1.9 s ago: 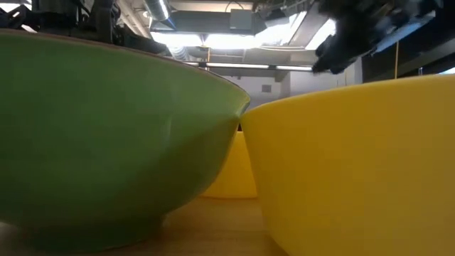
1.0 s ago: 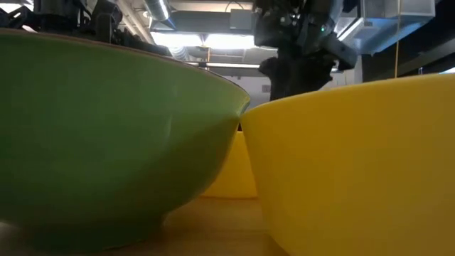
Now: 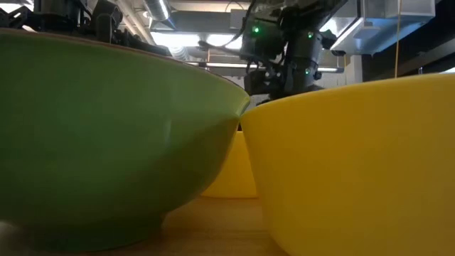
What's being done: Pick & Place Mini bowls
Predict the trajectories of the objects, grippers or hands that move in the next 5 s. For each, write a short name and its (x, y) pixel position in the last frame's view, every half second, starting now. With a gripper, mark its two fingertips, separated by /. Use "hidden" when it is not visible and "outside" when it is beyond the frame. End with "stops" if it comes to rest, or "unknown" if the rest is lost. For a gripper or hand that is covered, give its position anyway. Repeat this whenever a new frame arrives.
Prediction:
yellow mini bowl: hidden hidden hidden (290, 8) (359, 10) (372, 25) (339, 36) (294, 78) (267, 104) hidden hidden
robot's right gripper: (278, 161)/(267, 158) (278, 167)/(274, 166) (266, 143)/(265, 143) (269, 4)/(269, 4) (337, 24)/(337, 24) (345, 45)/(345, 45) (325, 19)/(325, 19) (278, 72)/(278, 72) (261, 117)/(261, 117) (262, 122)/(262, 122) (262, 134)/(262, 133)

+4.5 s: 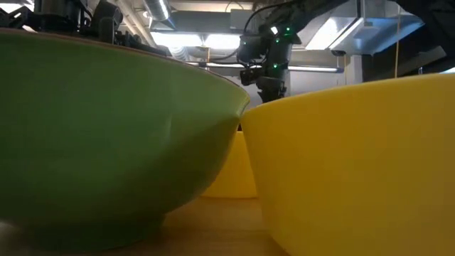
robot's left gripper: (165, 59)/(165, 59) (165, 59)/(165, 59) (165, 59)/(165, 59) (165, 59)/(165, 59) (165, 59)/(165, 59) (165, 55)/(165, 55) (164, 54)/(164, 54) (165, 2)/(165, 2) (122, 30)/(121, 29) (2, 98)/outside outside
robot's right gripper: (262, 122)/(262, 122) (262, 134)/(262, 133) (264, 134)/(265, 133) (261, 114)/(262, 113) outside outside outside (365, 1)/(365, 1) outside (365, 14)/(364, 15) (365, 14)/(364, 15)

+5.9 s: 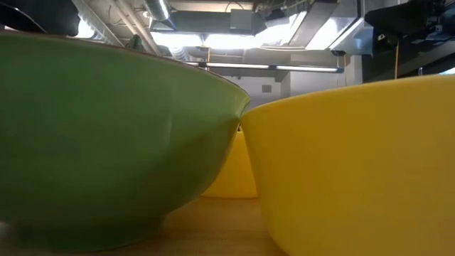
green ceramic mini bowl: hidden hidden hidden hidden hidden (231, 51) (225, 94) hidden hidden hidden hidden
robot's left gripper: outside outside outside outside outside (216, 68)/(216, 68) (210, 101)/(210, 100) (208, 112)/(209, 112) (207, 120)/(207, 120) (206, 125)/(207, 125) (204, 125)/(208, 125)

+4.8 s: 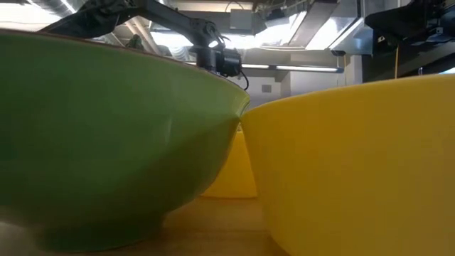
robot's left gripper: (205, 125)/(207, 125) (204, 111)/(211, 111) outside outside (156, 11)/(156, 11) (121, 1)/(121, 1) (135, 40)/(135, 40) (134, 29)/(133, 29) stops
robot's right gripper: (366, 20)/(365, 22) (366, 20)/(365, 22) (366, 20)/(365, 21) (366, 20)/(365, 22) (366, 12)/(364, 13) (377, 4)/(375, 5) (377, 7)/(375, 8) (377, 11)/(375, 13) (367, 4)/(365, 6) (364, 40)/(363, 40) (426, 97)/(406, 104)

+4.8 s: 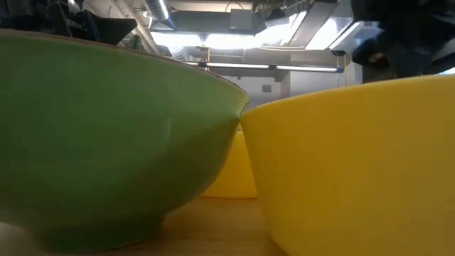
teal patterned mini bowl: hidden hidden hidden hidden hidden (388, 70) (378, 65) (339, 43) (302, 63) (296, 98) hidden
robot's right gripper: (411, 81)/(404, 85) (425, 120)/(392, 124) (429, 147)/(393, 147) (428, 166)/(392, 163) (407, 166)/(399, 165) (367, 114)/(366, 114) (354, 61)/(353, 61) (331, 42)/(331, 42) (289, 63)/(289, 63) (302, 97)/(302, 97) (302, 114)/(302, 114)

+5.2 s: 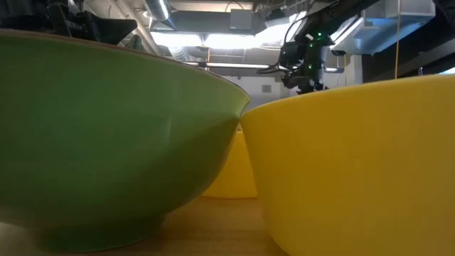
robot's right gripper: (305, 117)/(305, 117) (308, 121)/(308, 121) (309, 124)/(311, 124) (271, 83)/(273, 84) outside outside (376, 18)/(375, 18) (373, 18)/(372, 19) (373, 18)/(372, 19) (373, 18)/(372, 19) (353, 25)/(353, 26)

